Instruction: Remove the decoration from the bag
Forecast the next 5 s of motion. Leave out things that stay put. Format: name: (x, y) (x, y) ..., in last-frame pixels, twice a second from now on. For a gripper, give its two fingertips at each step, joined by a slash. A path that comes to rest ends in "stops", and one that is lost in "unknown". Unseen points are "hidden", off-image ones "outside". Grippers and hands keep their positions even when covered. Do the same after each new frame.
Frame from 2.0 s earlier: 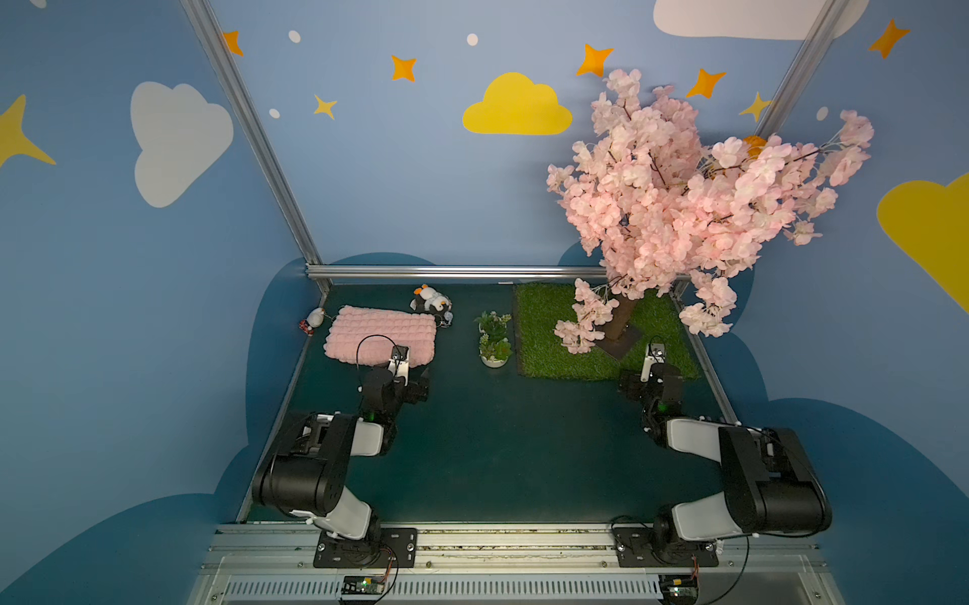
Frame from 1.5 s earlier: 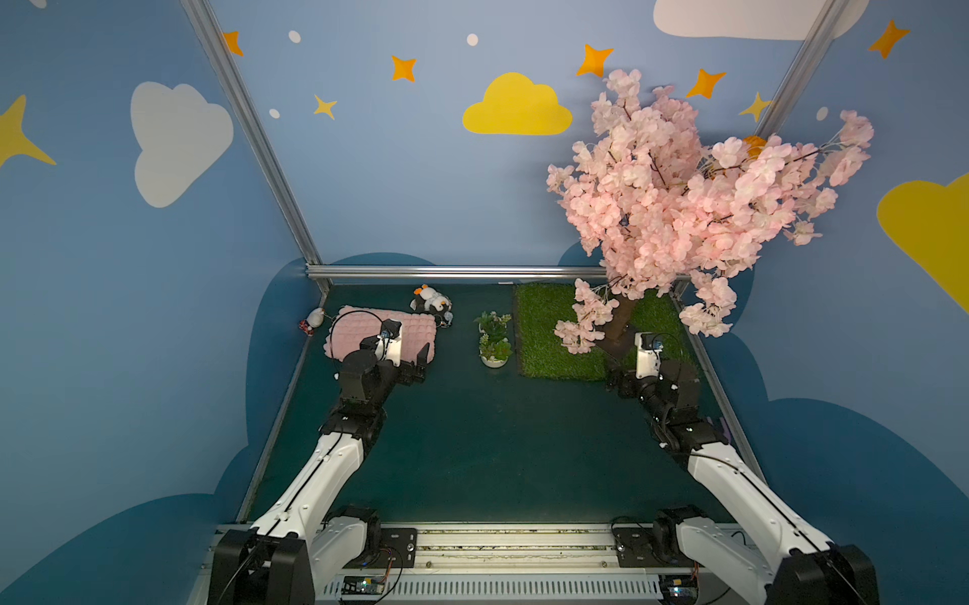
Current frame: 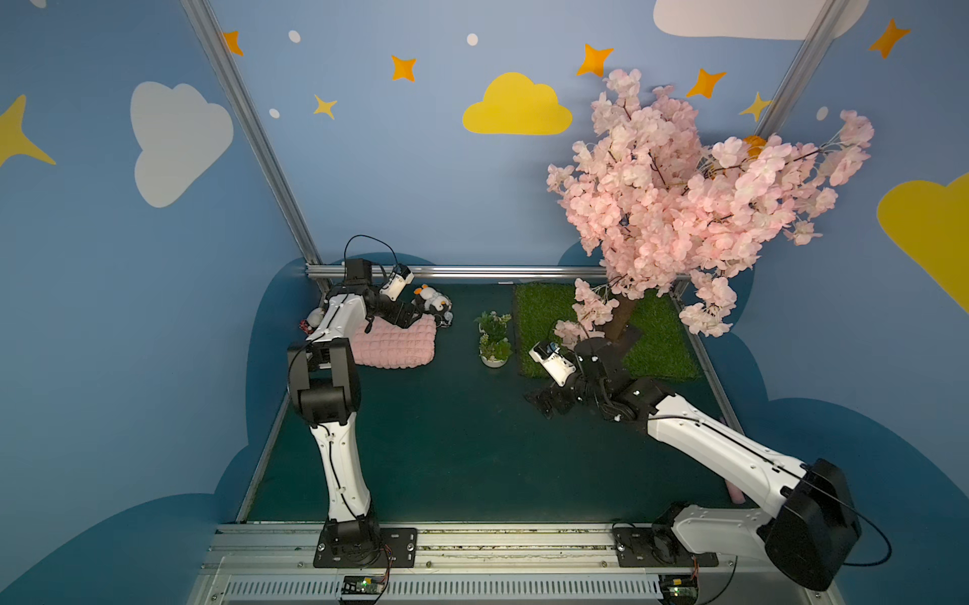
pink puffy bag: (381, 337) (381, 337) (381, 337) (383, 338) (383, 338) (383, 336) (384, 337) (392, 343) (407, 369) (440, 407) (467, 430)
penguin plush keychain: (433, 304) (433, 304) (433, 304) (434, 305) (436, 307) (436, 306) (434, 302) (428, 303) (409, 332) hidden hidden
small red and white charm: (313, 321) (313, 321) (313, 321) (313, 321) (313, 321) (313, 321) (313, 321) (316, 319) (336, 330) (373, 357) (397, 375)
robot's left gripper: (396, 302)/(419, 314) (397, 308)/(419, 319) (401, 302)/(423, 315) (406, 317)/(424, 330) (413, 325)/(421, 331) (418, 326)/(418, 326) (416, 318)/(416, 318) (411, 318)/(411, 318) (415, 337)/(415, 337) (450, 382)/(450, 382) (488, 399)/(488, 400)
robot's right gripper: (526, 395)/(549, 368) (523, 388)/(545, 362) (525, 389)/(547, 365) (524, 390)/(544, 366) (524, 392)/(544, 368) (524, 391)/(545, 368) (524, 379)/(547, 360) (520, 366)/(544, 349) (519, 370)/(541, 348) (529, 381)/(550, 354) (533, 409)/(554, 390)

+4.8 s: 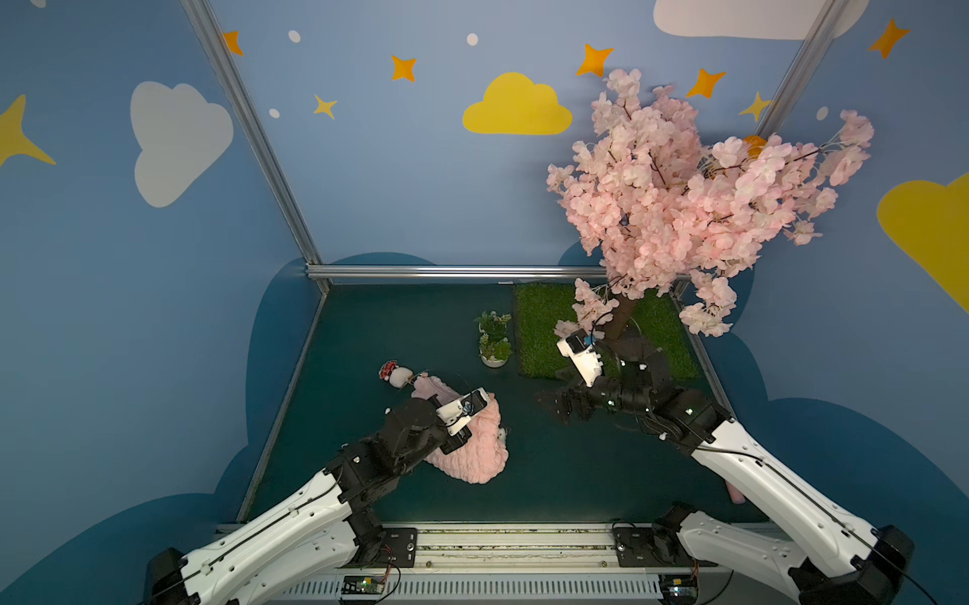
pink puffy bag: (462, 431) (474, 430) (473, 431) (472, 429) (476, 429) (479, 441) (481, 447) (483, 453) stops
robot's left gripper: (473, 401)/(473, 401) (499, 399)/(499, 399) (499, 401)/(499, 401) (489, 400)/(491, 402) (473, 396)/(485, 408) (491, 406)/(502, 407) (504, 419)/(513, 412) (501, 435)/(510, 426) (507, 432)/(512, 426) (512, 431)/(514, 429) (517, 431)/(517, 431)
robot's right gripper: (534, 397)/(556, 374) (528, 415)/(545, 401) (508, 410)/(514, 404) (505, 412)/(506, 412) (511, 401)/(511, 400) (520, 422)/(521, 421) (520, 446)/(521, 445) stops

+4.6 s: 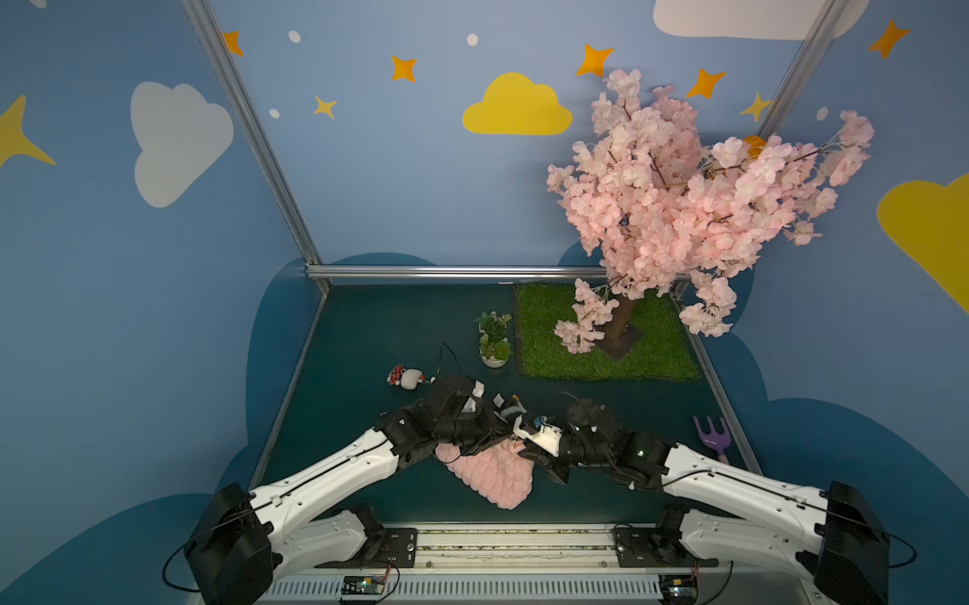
penguin plush keychain: (506, 413) (507, 415) (509, 418) (516, 422) (519, 428) (516, 436) (515, 444) stops
robot's left gripper: (511, 433)/(513, 431) (517, 431)/(517, 431) (511, 426)/(511, 426) (511, 423)/(511, 423) (504, 425)/(504, 425) (498, 428)/(498, 428) (494, 432)/(494, 432) (490, 428)/(490, 428) (483, 433)/(483, 433) stops
robot's right gripper: (520, 453)/(520, 452) (519, 453)/(520, 452) (521, 459)/(524, 445) (541, 432)/(550, 414) (533, 421)/(540, 406) (523, 442)/(524, 426) (509, 442)/(509, 432) (504, 452)/(503, 442) (503, 453)/(503, 441) (497, 448)/(494, 432) (496, 453)/(493, 440)

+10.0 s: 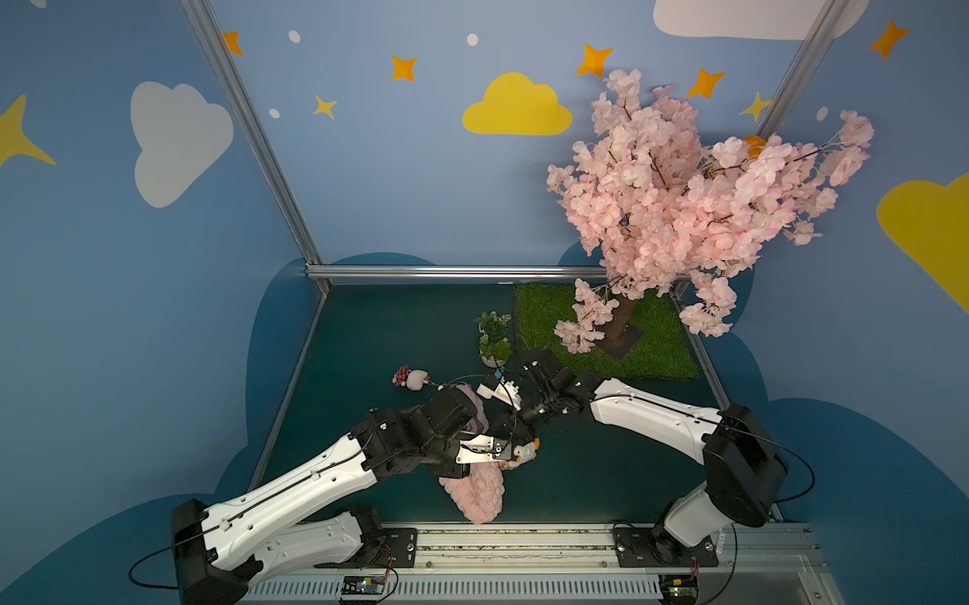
pink puffy bag: (471, 458) (471, 448) (472, 438) (472, 429) (472, 428) stops
penguin plush keychain: (519, 451) (528, 446) (537, 441) (545, 437) (551, 439) (557, 440) stops
robot's left gripper: (474, 448)/(474, 448) (482, 428)/(483, 428) (506, 392)/(506, 392) (508, 387)/(508, 387) (505, 385)/(505, 385) (508, 383)/(508, 383) (509, 382)/(509, 382) (514, 374)/(514, 374) (522, 373)/(522, 373) (522, 370)/(531, 384) (464, 350)/(481, 367)
robot's right gripper: (487, 439)/(487, 439) (516, 422)/(516, 421) (544, 433)/(544, 433) (551, 435)/(552, 435) (562, 436)/(563, 435) (577, 438)/(581, 437) (574, 447)/(588, 444) (572, 441)/(588, 438) (570, 420)/(591, 419) (561, 413)/(590, 410) (536, 411)/(563, 401)

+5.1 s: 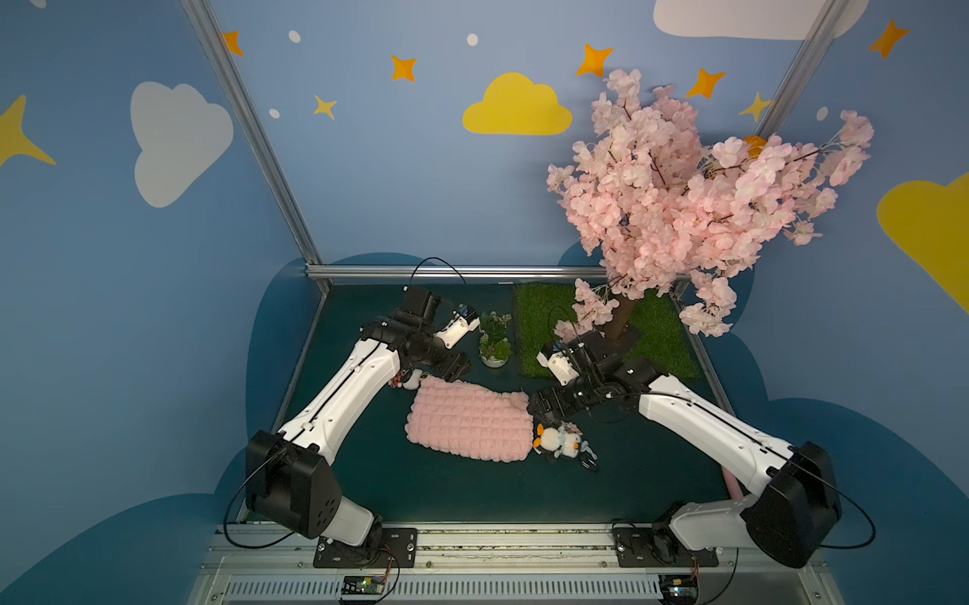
pink puffy bag: (471, 420) (471, 420) (471, 420) (471, 420) (471, 419) (471, 418) (474, 422) (476, 418) (475, 399) (488, 403) (498, 410)
small red and white charm: (406, 378) (406, 378) (406, 378) (406, 378) (406, 378) hidden hidden hidden hidden (422, 393) (422, 396)
robot's left gripper: (453, 352)/(471, 368) (439, 361)/(452, 372) (428, 368)/(440, 376) (427, 386)/(438, 391) (434, 382)/(436, 383) (437, 367)/(439, 368) (439, 377)/(440, 379) (437, 378)/(439, 380) (421, 379)/(435, 389) (401, 369)/(418, 377) (426, 391)/(438, 404)
robot's right gripper: (529, 409)/(557, 397) (523, 407)/(549, 391) (523, 409)/(548, 392) (523, 409)/(549, 393) (523, 408)/(548, 391) (496, 378)/(516, 357) (453, 389)/(461, 365) (446, 385)/(447, 381) (446, 378)/(446, 377) (450, 384)/(450, 383) (459, 397)/(459, 396)

